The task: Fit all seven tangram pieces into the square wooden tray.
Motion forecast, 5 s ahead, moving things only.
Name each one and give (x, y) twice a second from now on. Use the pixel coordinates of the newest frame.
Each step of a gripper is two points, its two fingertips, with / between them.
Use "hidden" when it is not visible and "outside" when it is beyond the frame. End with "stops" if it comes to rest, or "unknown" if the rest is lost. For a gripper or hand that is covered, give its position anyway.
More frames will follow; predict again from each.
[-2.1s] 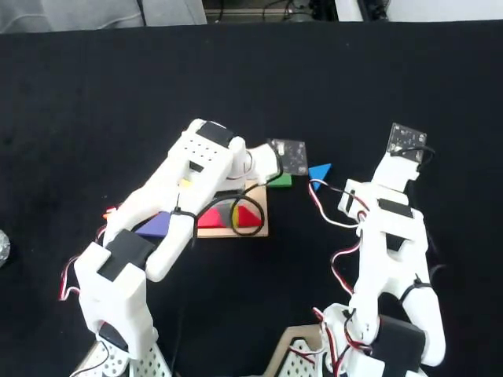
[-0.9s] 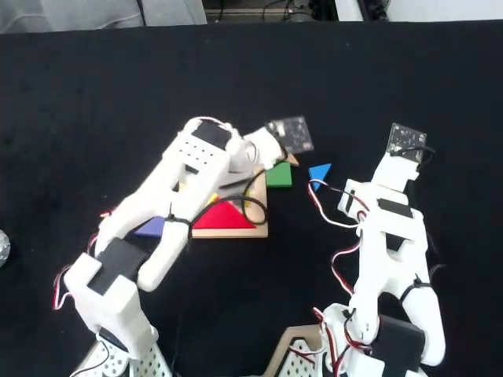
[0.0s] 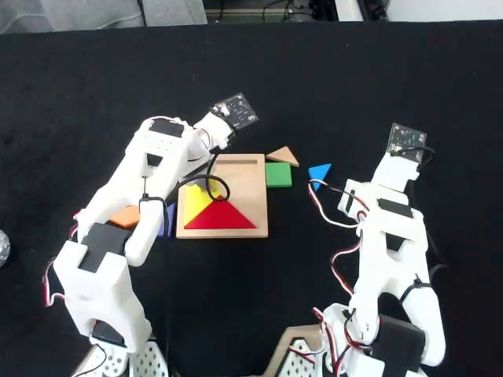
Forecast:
orange parallelogram piece: (131, 215) (131, 215) (131, 215) (131, 215) (131, 215) (132, 216) (137, 215) (135, 207) (125, 198) (123, 196) (122, 195)
left gripper: (212, 194)/(204, 191) (203, 172)/(193, 174) (124, 211)/(116, 214) (134, 228)/(127, 230) (139, 231)/(131, 231) (136, 232)/(128, 226) (143, 236)/(132, 217) (142, 225)/(127, 205) (128, 214)/(116, 196) (126, 208)/(118, 189) (129, 216)/(119, 191)

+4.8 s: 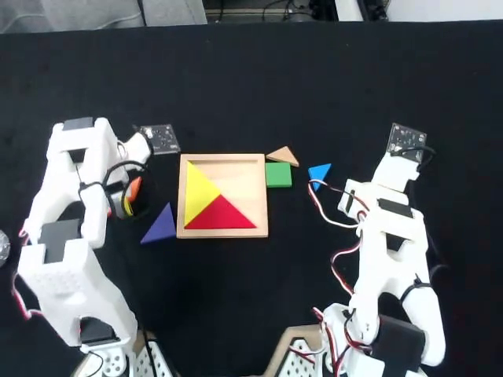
orange parallelogram piece: (123, 196) (121, 192) (120, 190) (118, 188) (117, 187) (115, 185) (123, 186) (129, 188) (128, 187) (125, 182) (123, 179)
left gripper: (130, 215)/(120, 194) (129, 218)/(117, 186) (125, 207)/(112, 182) (120, 195)/(107, 178) (120, 192)/(105, 177) (124, 199)/(108, 177) (136, 201)/(118, 178) (139, 200)/(123, 181) (135, 199)/(120, 178) (134, 197)/(118, 174) (133, 193)/(117, 172)

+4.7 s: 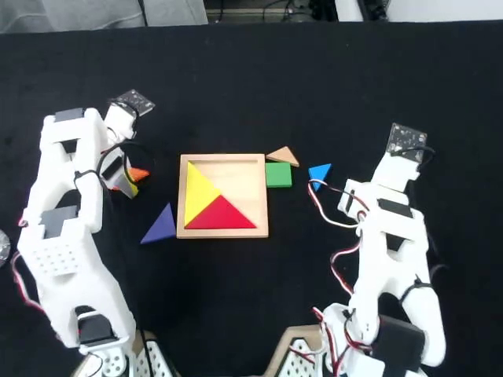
orange parallelogram piece: (124, 180) (123, 178) (122, 176) (121, 175) (121, 175) (121, 175) (121, 175) (121, 175) (121, 175) (116, 173) (114, 172)
left gripper: (134, 196)/(117, 173) (133, 192)/(116, 171) (132, 187)/(115, 169) (132, 184)/(115, 167) (135, 185)/(116, 166) (139, 186)/(116, 165) (131, 177)/(111, 159) (131, 183)/(113, 163) (126, 179)/(106, 159) (126, 181)/(107, 161) (125, 176)/(106, 160)

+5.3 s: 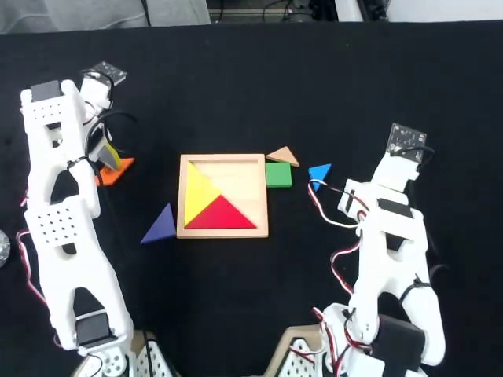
orange parallelogram piece: (114, 172) (108, 170) (125, 175) (141, 180) (135, 180) (121, 181) (116, 182) (114, 182) (113, 182) (168, 188) (223, 194)
left gripper: (118, 170)/(101, 156) (120, 181)/(103, 163) (137, 185)/(118, 168) (154, 189)/(134, 174) (150, 181)/(127, 176) (143, 174)/(111, 176) (140, 175)/(105, 178) (134, 179)/(105, 181) (128, 183)/(105, 184) (183, 188)/(159, 189) (238, 193)/(213, 195)

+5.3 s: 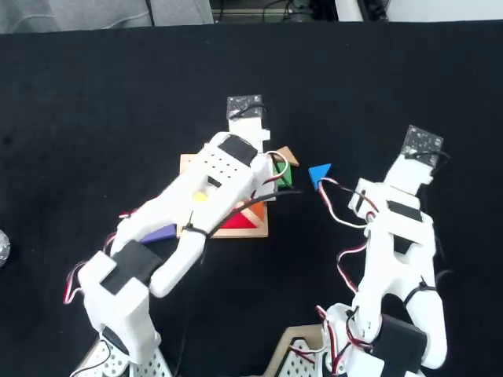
orange parallelogram piece: (255, 197) (249, 203) (249, 203) (250, 204) (250, 216) (250, 212) (249, 208) (249, 204) stops
left gripper: (270, 196)/(246, 198) (266, 203)/(240, 202) (266, 203)/(240, 202) (266, 200)/(240, 202) (263, 215)/(240, 216) (263, 223)/(245, 226) (263, 230)/(249, 236) (259, 229)/(250, 236) (244, 189)/(235, 196) (188, 170)/(168, 178) (150, 209)/(128, 218)
right gripper: (398, 225)/(391, 222) (398, 225)/(391, 222) (398, 225)/(391, 222) (398, 225)/(391, 222) (398, 225)/(391, 222) (398, 225)/(391, 222) (398, 225)/(391, 222) (398, 224)/(390, 222) (396, 223)/(388, 221) (389, 221)/(381, 219) (380, 217)/(372, 216)

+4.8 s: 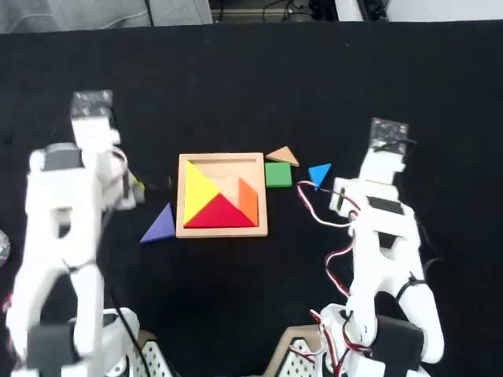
purple triangle piece: (162, 226) (162, 226) (162, 226) (160, 227) (152, 228) (139, 229) stops
left gripper: (141, 198)/(119, 206) (163, 225)/(141, 236) (168, 210)/(151, 220) (167, 210)/(150, 219) (155, 209)/(138, 218) (92, 226)/(75, 236) (148, 229)/(132, 232) (136, 252)/(127, 240) (141, 248)/(132, 225) (144, 253)/(134, 221) (146, 253)/(138, 219)

